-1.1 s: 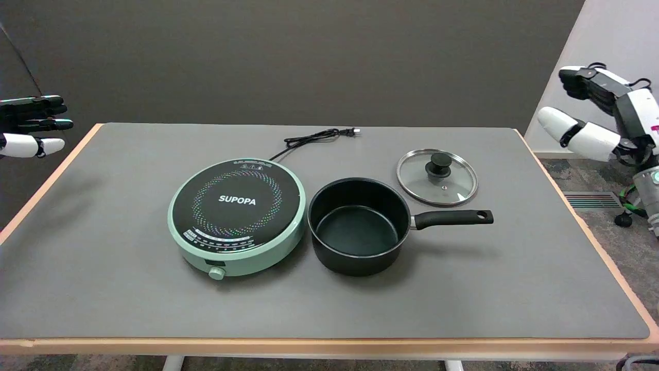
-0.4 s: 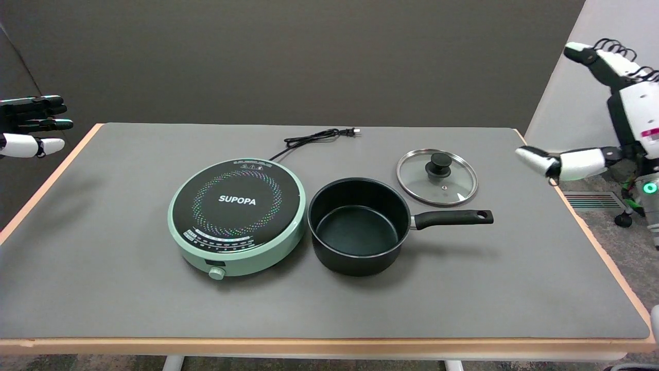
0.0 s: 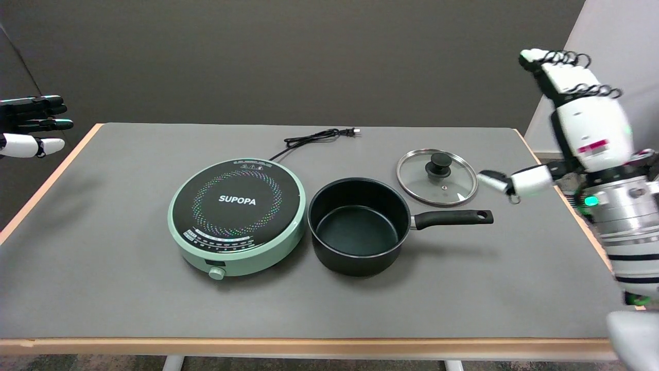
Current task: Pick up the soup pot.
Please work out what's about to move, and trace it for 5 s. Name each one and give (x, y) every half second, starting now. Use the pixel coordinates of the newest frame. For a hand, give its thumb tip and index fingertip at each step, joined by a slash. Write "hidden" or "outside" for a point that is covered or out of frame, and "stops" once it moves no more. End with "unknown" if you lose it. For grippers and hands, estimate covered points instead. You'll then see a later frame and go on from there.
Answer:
right robot hand: (479, 175)/(520, 56) (432, 201)/(470, 62) (413, 221)/(453, 90) (409, 256)/(435, 129) (411, 277)/(424, 155) (416, 274)/(422, 158) (419, 264)/(421, 154) (424, 257)/(426, 151) (431, 249)/(438, 146) (433, 239)/(440, 146) (432, 233)/(434, 169)

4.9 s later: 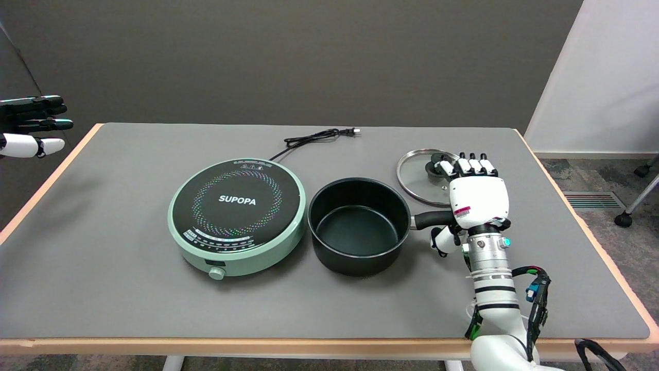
black soup pot: (368, 226) (368, 226) (368, 226) (368, 226) (368, 225) (368, 223) (368, 222) (369, 221) (369, 218) (370, 208) (364, 185)
right robot hand: (433, 232)/(435, 167) (427, 237)/(432, 176) (424, 239)/(438, 197) (429, 232)/(439, 203) (432, 226)/(440, 205) (433, 224)/(440, 205) (434, 223)/(440, 204) (432, 223)/(439, 204) (432, 221)/(439, 202) (433, 217)/(441, 199) (432, 199)/(437, 177)

